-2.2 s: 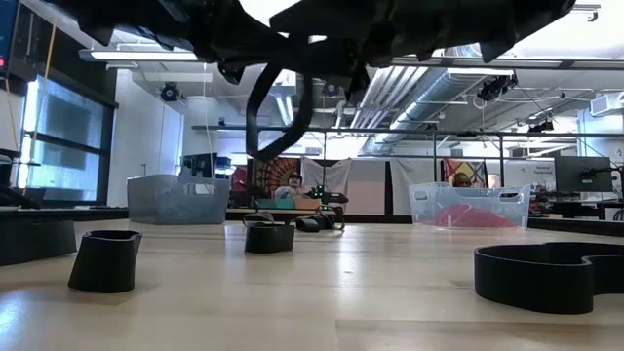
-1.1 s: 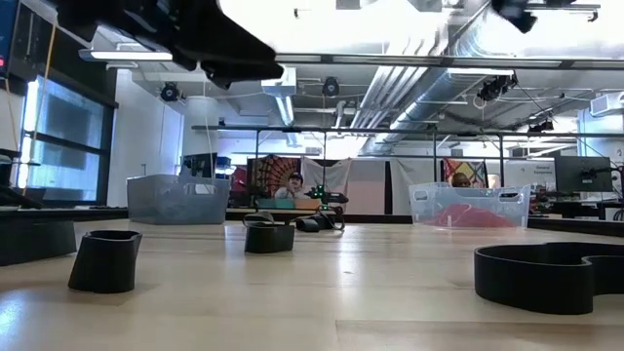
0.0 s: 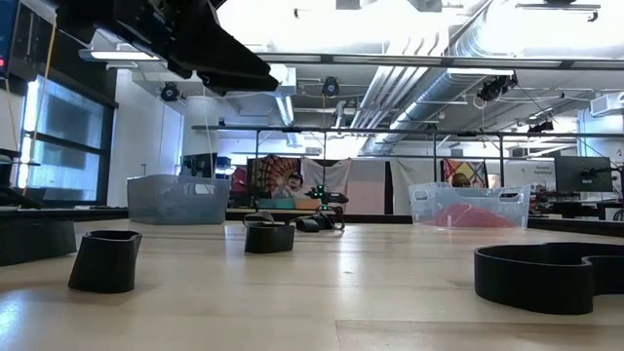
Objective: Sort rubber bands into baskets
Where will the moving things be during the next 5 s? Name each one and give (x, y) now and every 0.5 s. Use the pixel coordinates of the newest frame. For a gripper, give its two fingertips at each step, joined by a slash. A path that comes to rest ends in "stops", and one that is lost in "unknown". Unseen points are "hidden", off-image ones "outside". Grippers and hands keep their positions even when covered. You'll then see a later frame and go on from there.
wide black rubber band: (36, 242) (36, 242) (36, 242) (36, 242) (35, 240) (39, 236) (47, 236) (47, 236) (47, 236) (47, 236) (145, 175)
robot's left gripper: (277, 85)/(270, 73) (244, 121)/(229, 114) (137, 176)/(103, 168) (96, 199)/(64, 192) (76, 232)/(35, 225) (99, 224)/(95, 224) (237, 138)/(237, 138) (88, 175)/(68, 160) (36, 207)/outside (18, 247)/outside (83, 220)/(82, 220)
robot's right gripper: outside outside outside (599, 28)/(565, 59) (584, 29)/(555, 58) (565, 30)/(541, 57) (453, 84)/(447, 86) (424, 108)/(421, 107) (424, 109)/(421, 108) (426, 108)/(422, 107) (403, 87)/(403, 92)

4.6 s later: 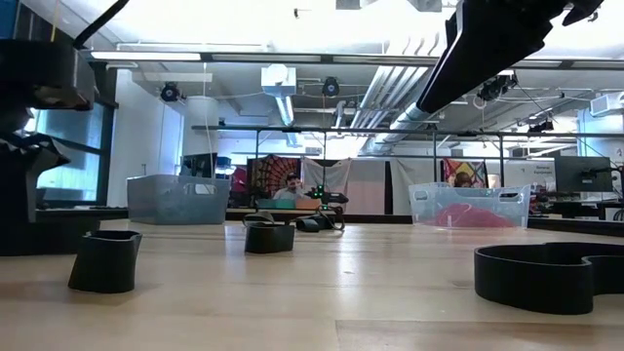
wide black rubber band: (47, 236) (170, 159) (261, 100) (303, 66) (346, 33) hidden hidden hidden hidden hidden hidden
robot's left gripper: (21, 249)/outside (121, 202)/(120, 202) (272, 84)/(271, 84) (292, 40)/(292, 40) (292, 57)/(291, 55) (287, 78)/(285, 73) (275, 121)/(273, 117) (264, 144)/(260, 139) (264, 179)/(259, 173) (278, 231)/(275, 230) (303, 200)/(303, 199)
robot's right gripper: (426, 108)/(422, 107) (383, 71)/(385, 78) (321, 42)/(326, 53) (309, 24)/(313, 33) (328, 14)/(328, 15) outside outside outside outside outside outside

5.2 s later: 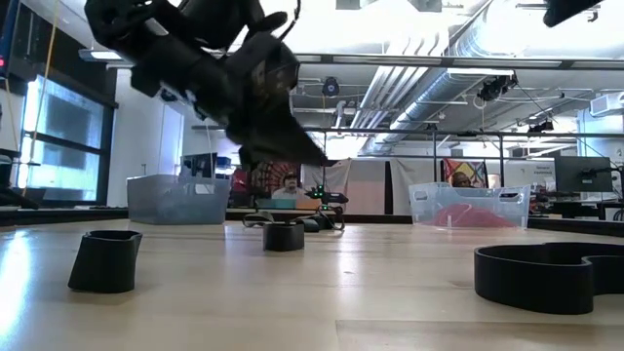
short wide black rubber band: (284, 236) (284, 236) (284, 236) (285, 236) (288, 234) (382, 174) (471, 117) hidden hidden hidden hidden
robot's left gripper: (324, 164)/(324, 164) (319, 142)/(319, 142) (233, 117)/(233, 117) (207, 100)/(207, 100) (207, 99)/(207, 99) (206, 99)/(206, 99) (206, 99)/(206, 99) (205, 98)/(205, 98) stops
robot's right gripper: outside/(553, 19) (424, 111)/(420, 112) (318, 98)/(316, 111) (280, 183)/(288, 185) (283, 239)/(294, 235) (319, 208)/(319, 208) (617, 101)/(617, 101) outside outside outside (526, 131)/(496, 140)

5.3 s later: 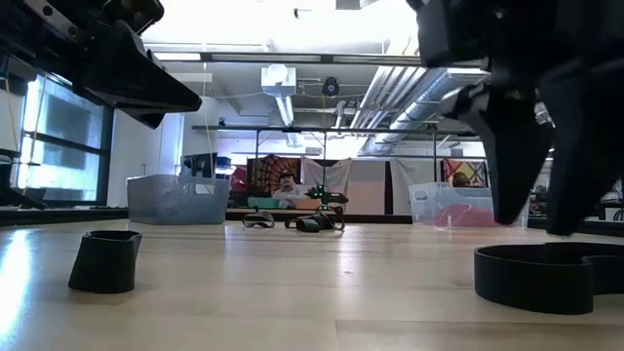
long wide black rubber band: (549, 277) (549, 277) (546, 183) hidden hidden hidden hidden hidden hidden hidden hidden
robot's right gripper: (551, 227)/(507, 219) (535, 275)/(531, 274) (565, 114)/(564, 114) outside outside outside outside outside outside outside outside

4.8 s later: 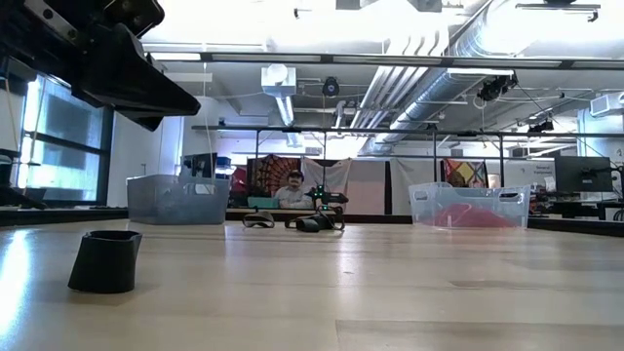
black rubber band loop: (331, 219) (331, 219) (331, 219) (331, 219) (331, 219) (331, 219) (331, 219) (331, 219) (331, 219) (333, 214) (337, 204)
robot's left gripper: (197, 108)/(197, 108) (195, 112)/(195, 112) (195, 112)/(195, 112) (193, 118)/(193, 118) (196, 118)/(196, 118) (202, 119)/(201, 119) (199, 119)/(199, 119) (199, 118)/(199, 118) (218, 126)/(218, 126) (245, 114)/(245, 114) (244, 114)/(244, 114)
robot's right gripper: outside outside outside outside outside (488, 67)/(488, 67) (308, 72)/(308, 72) (306, 146)/(306, 146) (334, 173)/(338, 172) (327, 218)/(332, 214) (333, 209)/(334, 209)

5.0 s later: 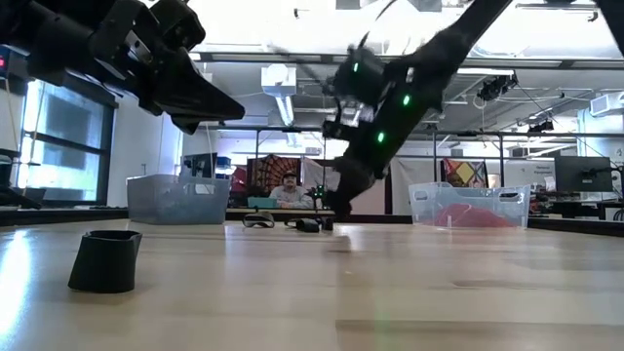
black rubber band loop: (337, 204) (381, 120) hidden hidden hidden hidden hidden hidden hidden hidden hidden
small black rubber band: (326, 223) (326, 223) (326, 223) (326, 223) (326, 223) (326, 223) (326, 223) (326, 223) (328, 223) (341, 199) (363, 139)
robot's left gripper: (244, 114)/(244, 114) (243, 116)/(243, 116) (239, 124)/(239, 124) (238, 125)/(238, 125) (237, 127)/(237, 127) (238, 125)/(238, 125) (237, 127)/(237, 127) (237, 128)/(237, 128) (236, 129)/(236, 129) (234, 134)/(234, 134) (233, 134)/(233, 134)
robot's right gripper: (333, 209)/(334, 209) (406, 115)/(406, 115) outside outside outside (554, 136)/(554, 136) (365, 160)/(365, 160) (325, 198)/(338, 198) (322, 221)/(337, 220) (331, 212)/(332, 212) (438, 97)/(438, 97)

